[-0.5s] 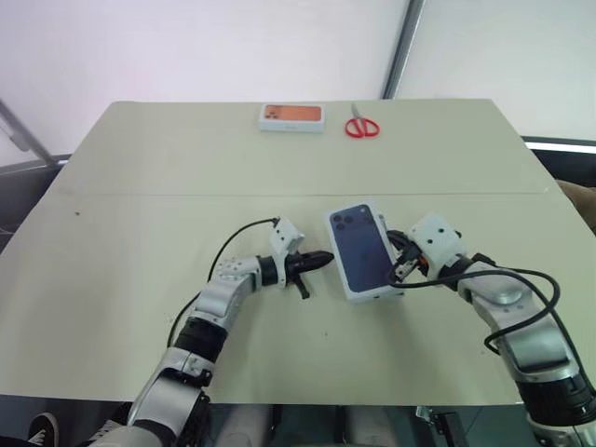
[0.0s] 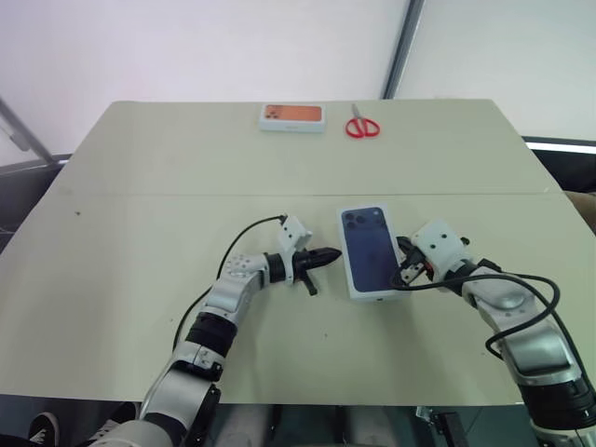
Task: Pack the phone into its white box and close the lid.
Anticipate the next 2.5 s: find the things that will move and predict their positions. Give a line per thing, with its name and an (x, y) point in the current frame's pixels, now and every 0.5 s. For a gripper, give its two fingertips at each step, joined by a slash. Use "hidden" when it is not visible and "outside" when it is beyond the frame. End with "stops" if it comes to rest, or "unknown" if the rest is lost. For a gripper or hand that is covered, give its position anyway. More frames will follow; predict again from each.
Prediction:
left gripper: (342, 251)/(340, 254) (347, 250)/(346, 253) (349, 249)/(347, 252) (345, 245)/(343, 248) (343, 241)/(341, 244) (367, 239)/(365, 243)
right gripper: (396, 238)/(394, 245) (400, 239)/(399, 246) (400, 235)/(399, 242) (400, 235)/(397, 242) (398, 233)/(397, 238) (375, 230)/(376, 235)

